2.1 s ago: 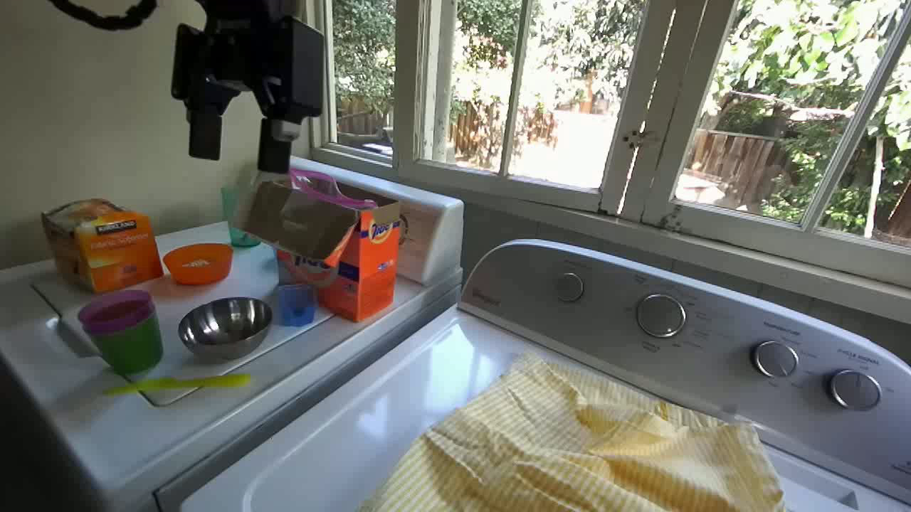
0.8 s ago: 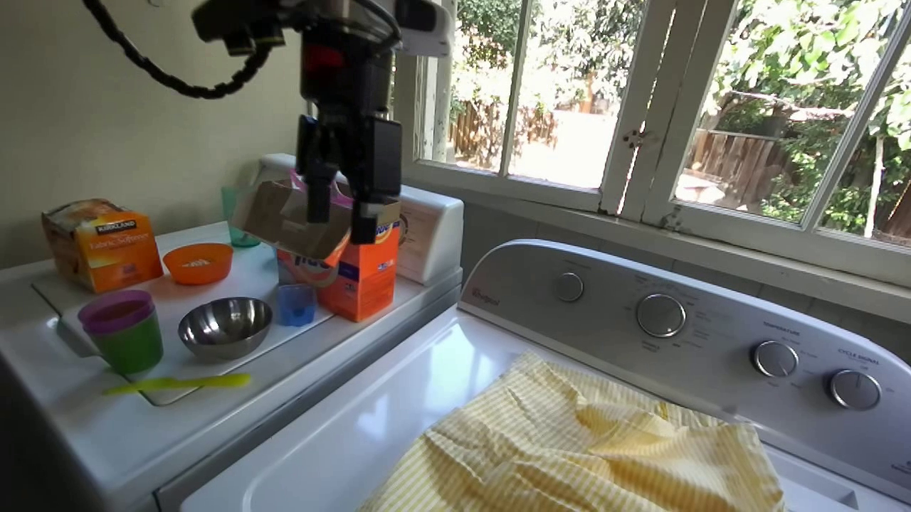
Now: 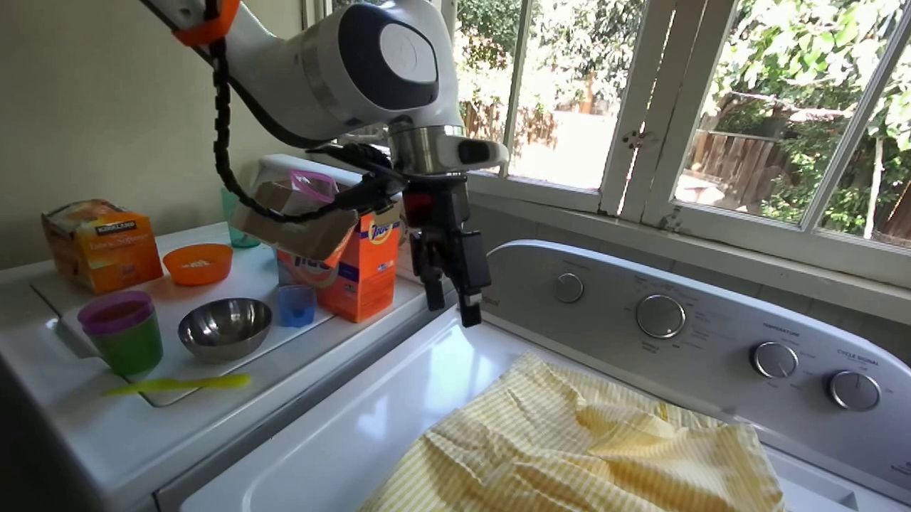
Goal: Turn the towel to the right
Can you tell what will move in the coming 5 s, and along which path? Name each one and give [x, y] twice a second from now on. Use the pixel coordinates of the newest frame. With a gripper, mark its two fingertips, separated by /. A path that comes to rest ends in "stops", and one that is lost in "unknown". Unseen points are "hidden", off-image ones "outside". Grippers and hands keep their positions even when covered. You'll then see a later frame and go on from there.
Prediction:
yellow striped towel: [572, 472] [572, 472] [572, 472] [572, 472] [572, 472] [572, 472] [572, 472] [567, 467] [542, 455] [495, 441] [477, 429]
gripper: [472, 323]/[439, 310] [508, 327]/[474, 321] [541, 329]/[508, 329] [548, 330]/[514, 330] [548, 346]/[514, 344] [550, 357]/[516, 353] [547, 364]/[527, 361] [538, 363]/[535, 363] [512, 324]/[511, 324] [450, 303]/[449, 302] [496, 300]/[496, 299]

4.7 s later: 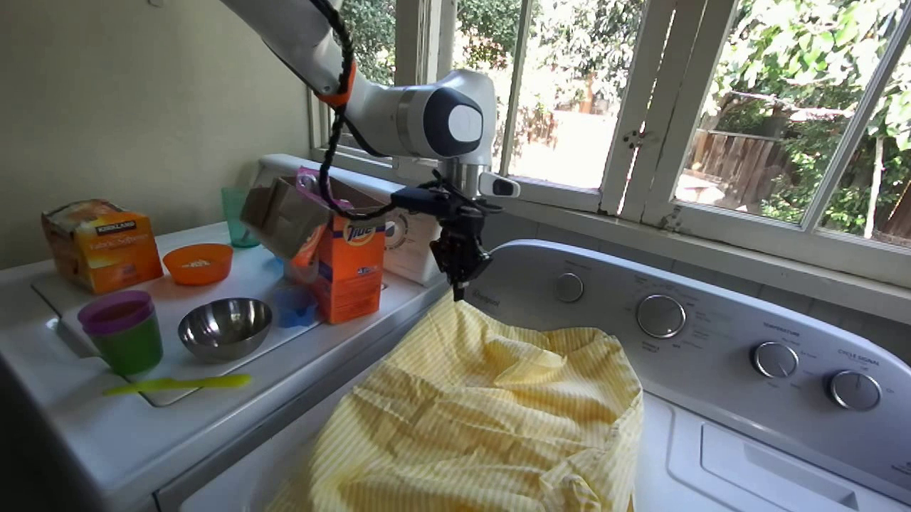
yellow striped towel: [473, 434] [484, 425] [534, 420] [577, 433] [621, 447] [629, 452] [637, 457] [648, 465] stops
gripper: [457, 300]/[456, 300] [538, 305]/[537, 304] [624, 339]/[623, 339] [666, 385]/[665, 384] [742, 406]/[740, 406] [737, 433]/[735, 432] [758, 465]/[756, 464] outside [800, 480]/[796, 478] [722, 391]/[682, 374] [626, 370]/[587, 345]

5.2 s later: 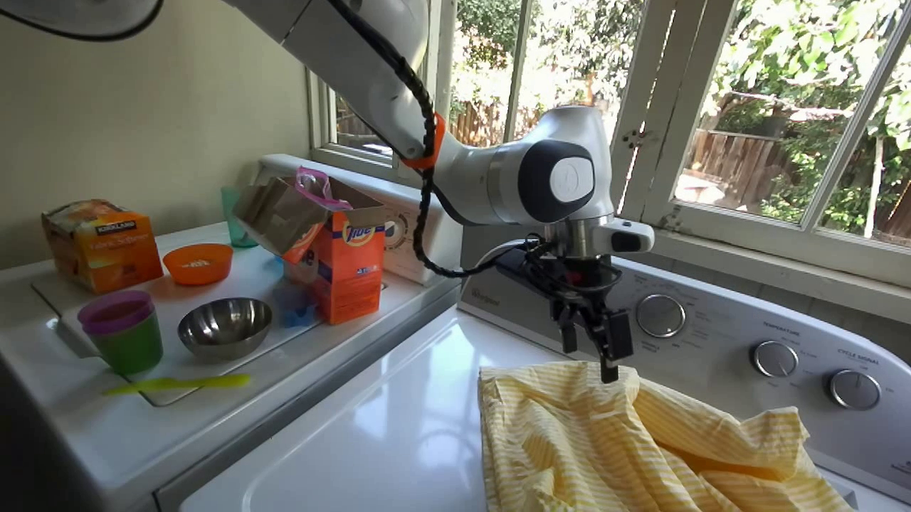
yellow striped towel: [646, 462] [646, 462] [641, 459] [632, 455] [619, 452] [605, 450] [599, 447] stops
gripper: [610, 379]/[573, 353] [547, 390]/[530, 375] [512, 390]/[511, 390] [494, 389]/[493, 389] [480, 399]/[480, 399] [457, 403]/[457, 403] [460, 365]/[459, 365] [480, 353]/[479, 352] [521, 345]/[521, 345] [502, 331]/[501, 330] [521, 329]/[501, 318]

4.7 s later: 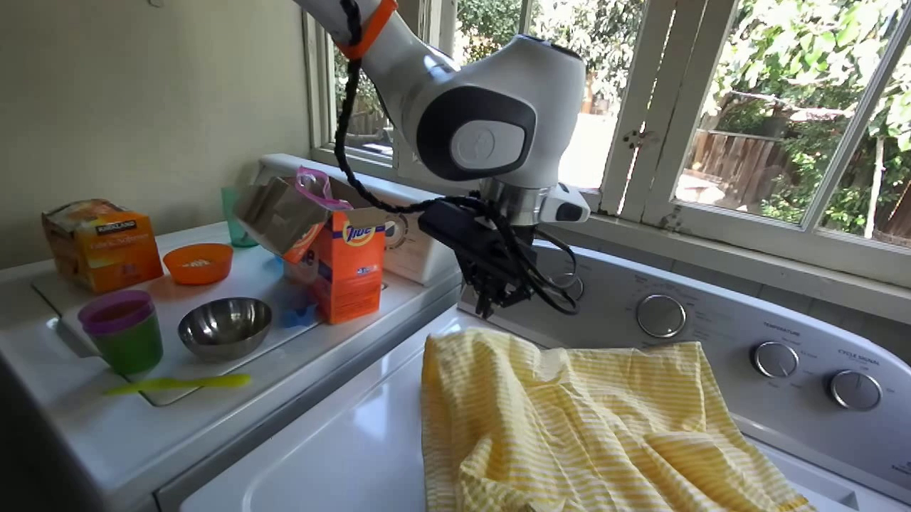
yellow striped towel: [595, 441] [595, 445] [595, 445] [595, 445] [595, 445] [595, 445] [595, 445] [596, 446] [596, 449] [593, 459] [590, 468]
gripper: [486, 316]/[482, 314] [574, 351]/[536, 332] [688, 463]/[615, 419] outside/[704, 474] outside/[754, 504] [767, 490]/[767, 489] outside outside outside outside outside

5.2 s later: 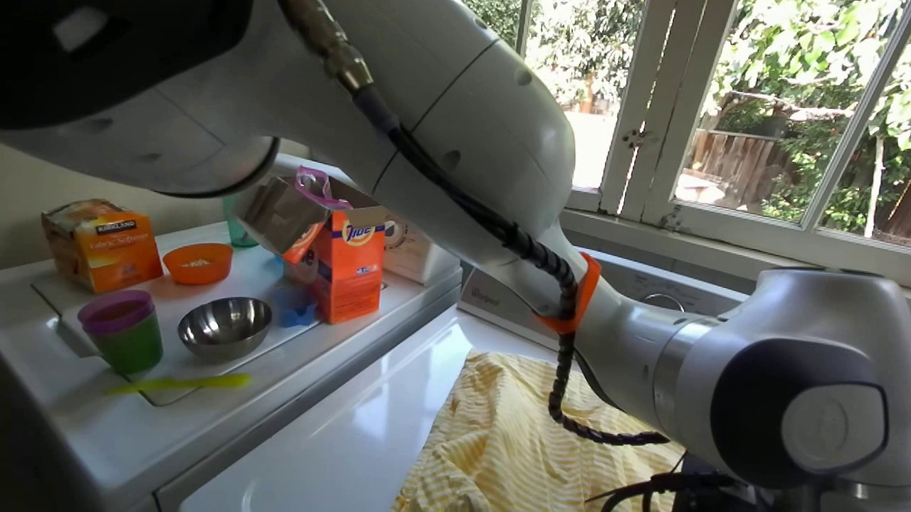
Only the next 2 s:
yellow striped towel: [588, 472] [577, 479] [569, 482] stops
gripper: outside outside outside outside outside/[773, 443]

